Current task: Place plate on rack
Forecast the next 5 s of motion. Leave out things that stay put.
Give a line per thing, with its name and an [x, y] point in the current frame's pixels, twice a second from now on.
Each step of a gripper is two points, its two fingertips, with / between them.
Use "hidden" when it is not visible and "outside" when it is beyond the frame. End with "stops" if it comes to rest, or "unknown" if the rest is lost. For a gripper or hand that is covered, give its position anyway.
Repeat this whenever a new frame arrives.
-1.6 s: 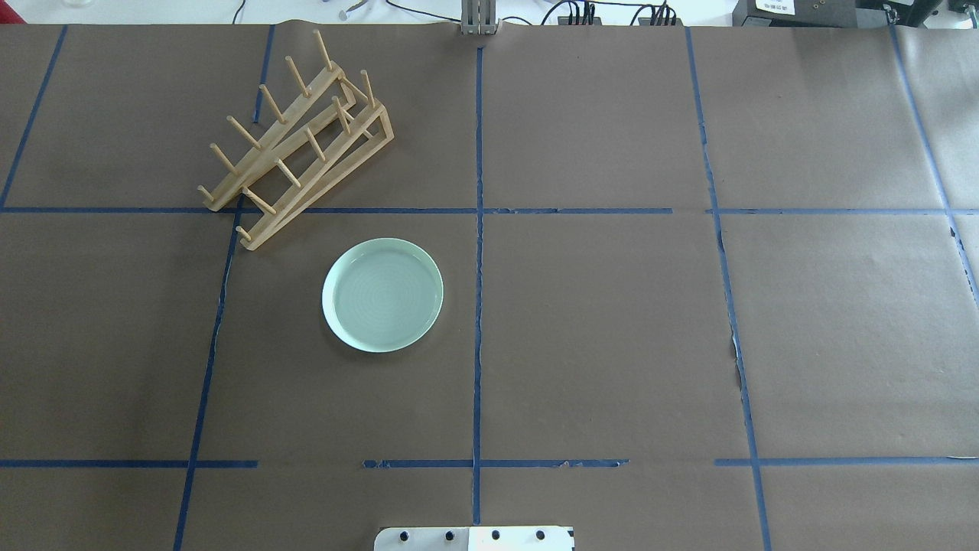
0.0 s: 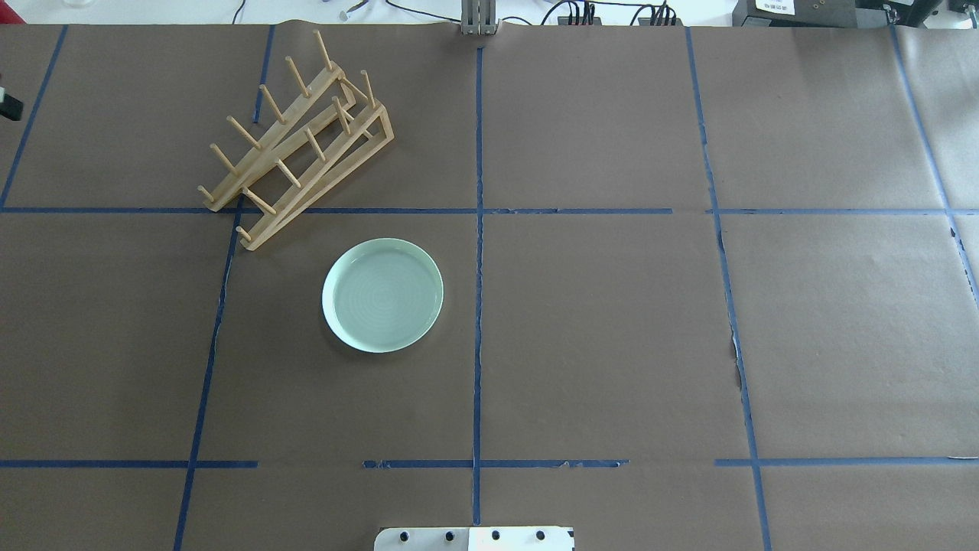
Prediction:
robot's left gripper: outside/[15, 114] [116, 139]/[185, 131] [257, 195]/[325, 193] [326, 220]/[392, 222] [365, 261]/[427, 262] [395, 285]/[451, 283] [404, 296]/[458, 293] [412, 298]/[459, 296] [427, 299]/[452, 299] [431, 302]/[450, 301] [439, 302]/[445, 301]

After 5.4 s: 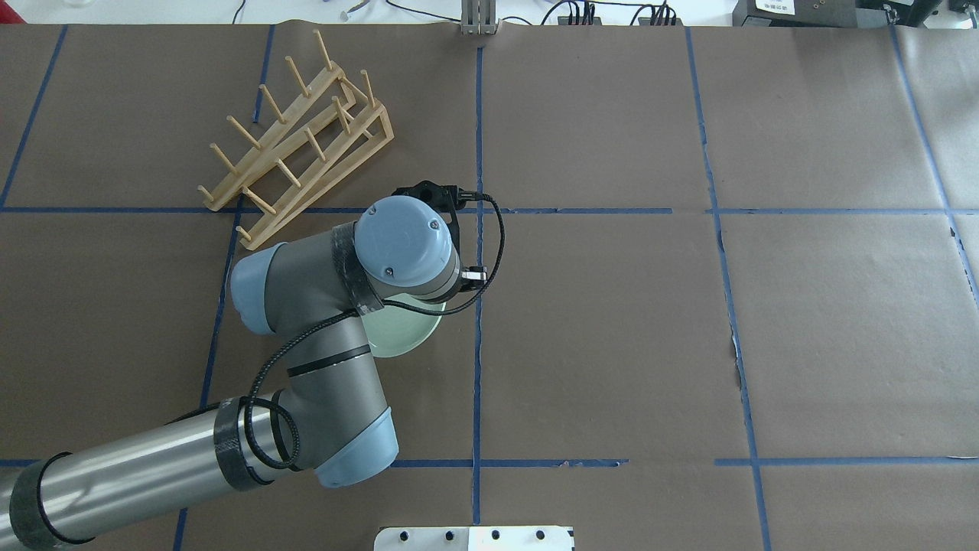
pale green plate: [384, 295] [351, 223] [324, 158] [312, 109] [319, 80] [310, 26] [306, 0] [308, 0] [310, 16] [312, 37] [317, 54]
robot's left gripper: [445, 288]/[447, 288] [413, 206]/[416, 206] [376, 110]/[379, 110] [341, 56]/[343, 55] [321, 17]/[322, 15] outside outside outside outside outside [289, 1]/outside

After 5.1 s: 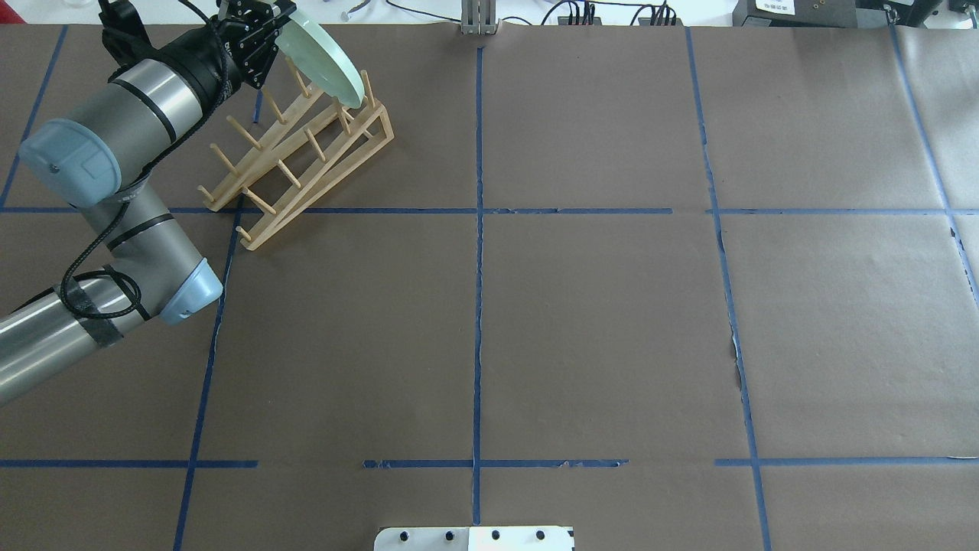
robot's left gripper: [291, 6]/[291, 4] [296, 19]/[296, 18] [298, 23]/[298, 18] [296, 50]/outside [291, 47]/outside [259, 25]/outside [173, 38]/[227, 34] [76, 41]/[141, 62] outside/[20, 55] outside outside

